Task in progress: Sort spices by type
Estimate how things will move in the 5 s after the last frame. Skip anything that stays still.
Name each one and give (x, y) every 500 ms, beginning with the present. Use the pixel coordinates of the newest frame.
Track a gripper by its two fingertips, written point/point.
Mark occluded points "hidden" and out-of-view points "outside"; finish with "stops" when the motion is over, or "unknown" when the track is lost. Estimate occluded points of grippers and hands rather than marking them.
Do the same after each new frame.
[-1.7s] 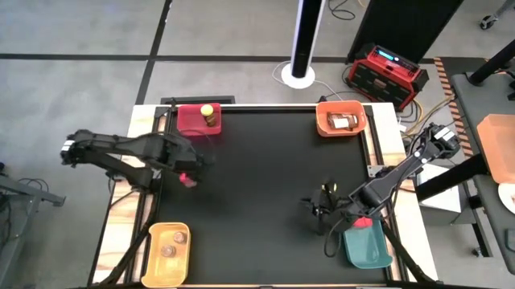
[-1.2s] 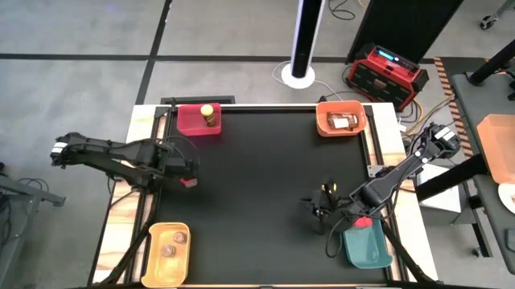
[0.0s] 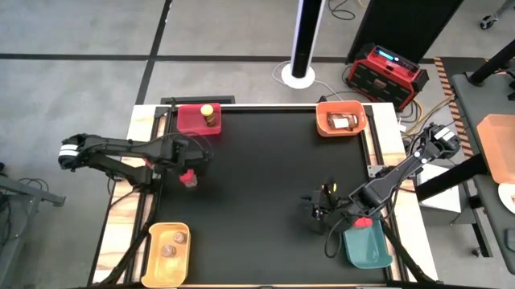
red-capped spice jar: (189, 180) (189, 180) (189, 180) (190, 180) (195, 177) (221, 175) (250, 197) (271, 213) (279, 222) (281, 227) (286, 224)
left gripper: (193, 171)/(199, 178) (187, 173)/(200, 178) (184, 176)/(200, 178) (184, 178)/(199, 178) (189, 177)/(203, 176) (219, 169)/(220, 181) (253, 189)/(250, 205) (275, 206)/(271, 221) (282, 215)/(278, 229) (282, 220)/(279, 234) (282, 214)/(279, 236)
right gripper: (301, 197)/(305, 209) (301, 197)/(305, 209) (301, 197)/(305, 209) (301, 197)/(305, 209) (301, 197)/(305, 209) (304, 201)/(306, 213) (301, 208)/(304, 225) (293, 214)/(291, 233) (285, 215)/(281, 235) (282, 218)/(280, 234) (288, 217)/(285, 232)

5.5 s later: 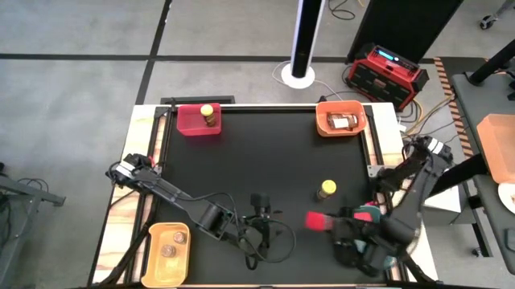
red-capped spice jar: (321, 222) (346, 230) (352, 233) (359, 236) (371, 241) (370, 240) (366, 239) (361, 236) (359, 236) (355, 239) (348, 234)
left gripper: (282, 211)/(282, 233) (305, 221)/(301, 243) (322, 225)/(318, 247) (340, 230)/(336, 250) (360, 228)/(357, 251) (360, 228)/(358, 249) (360, 228)/(358, 251) (360, 224)/(359, 247) (359, 226)/(358, 245) (356, 230)/(355, 248) (347, 225)/(351, 241)
right gripper: (323, 214)/(319, 230) (348, 221)/(346, 239) (352, 223)/(351, 242) (355, 226)/(356, 245) (365, 231)/(367, 251) (363, 230)/(365, 250) (360, 229)/(362, 248) (356, 225)/(356, 245) (355, 226)/(356, 246) (356, 230)/(359, 250) (368, 227)/(371, 246)

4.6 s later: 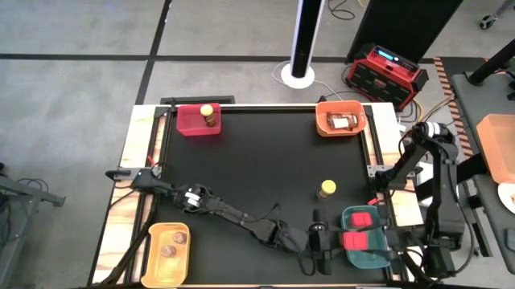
red-capped spice jar: (354, 240) (347, 232) (348, 235) (347, 234) (352, 233) (361, 232) (369, 231) (366, 236) stops
left gripper: (355, 231)/(355, 248) (345, 224)/(350, 239) (347, 227)/(351, 242) (346, 226)/(350, 242) (345, 225)/(350, 242) (344, 225)/(350, 242) (343, 225)/(349, 242) (327, 225)/(335, 240) (302, 225)/(313, 237) (290, 220)/(300, 232) (293, 226)/(303, 238)
right gripper: (356, 230)/(360, 250) (371, 226)/(373, 245) (355, 226)/(360, 243) (346, 226)/(349, 242) (347, 225)/(350, 241) (356, 224)/(358, 240) (364, 223)/(365, 239) (362, 228)/(362, 244) stops

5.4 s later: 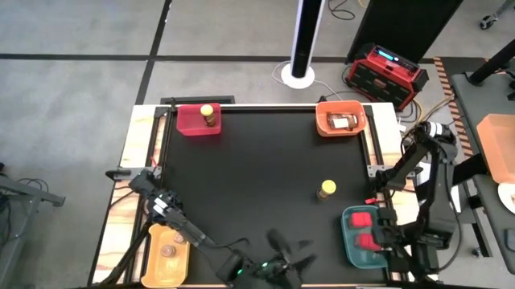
left gripper: (311, 242)/(316, 256) (320, 206)/(319, 220) (331, 195)/(332, 213) (320, 195)/(319, 210) (319, 194)/(320, 207) (318, 192)/(321, 204) (317, 192)/(321, 203) (316, 191)/(321, 203) (316, 190)/(321, 202) (320, 188)/(325, 200) (325, 186)/(330, 197)
right gripper: (360, 228)/(361, 250) (358, 210)/(360, 230) (360, 201)/(360, 218) (362, 199)/(360, 222) (362, 200)/(360, 224) stops

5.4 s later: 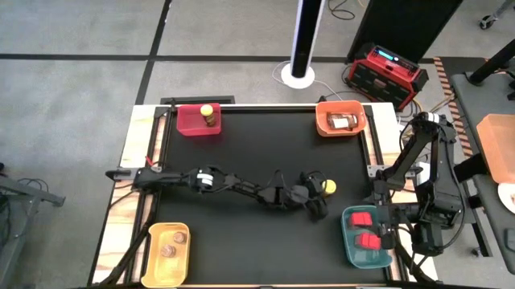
yellow-capped spice bottle: (326, 190) (324, 188) (297, 179) (242, 169) (210, 158) (204, 147) (204, 151) (207, 157) (213, 156) stops
left gripper: (329, 184)/(334, 195) (326, 181)/(329, 193) (299, 172)/(301, 186) (243, 162)/(245, 177) (210, 151)/(215, 165) (202, 140)/(209, 153) (204, 143)/(208, 157) (211, 149)/(210, 165) (216, 148)/(215, 164) stops
right gripper: (362, 201)/(360, 227) (359, 199)/(356, 224) (347, 196)/(341, 216) (318, 192)/(311, 210) (278, 183)/(273, 203) (252, 164)/(248, 185) (234, 144)/(234, 165) (221, 145)/(224, 167) (216, 147)/(218, 167) stops

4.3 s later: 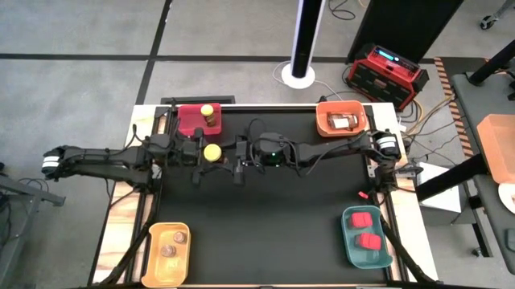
yellow-capped spice bottle: (215, 156) (216, 156) (215, 156) (215, 156) (221, 151) (230, 146) (238, 145) (245, 144) stops
left gripper: (218, 148)/(217, 164) (219, 148)/(218, 164) (220, 147)/(219, 166) (221, 146)/(219, 168) (220, 147)/(220, 169) (223, 146)/(223, 167) (230, 141)/(232, 162) (237, 136)/(241, 157) (245, 133)/(250, 155) (244, 136)/(249, 153) (244, 138)/(248, 151)
right gripper: (216, 147)/(218, 167) (216, 149)/(218, 166) (216, 149)/(217, 165) (216, 150)/(217, 164) (220, 146)/(220, 159) (227, 141)/(228, 155) (235, 140)/(235, 154) (242, 139)/(243, 153) stops

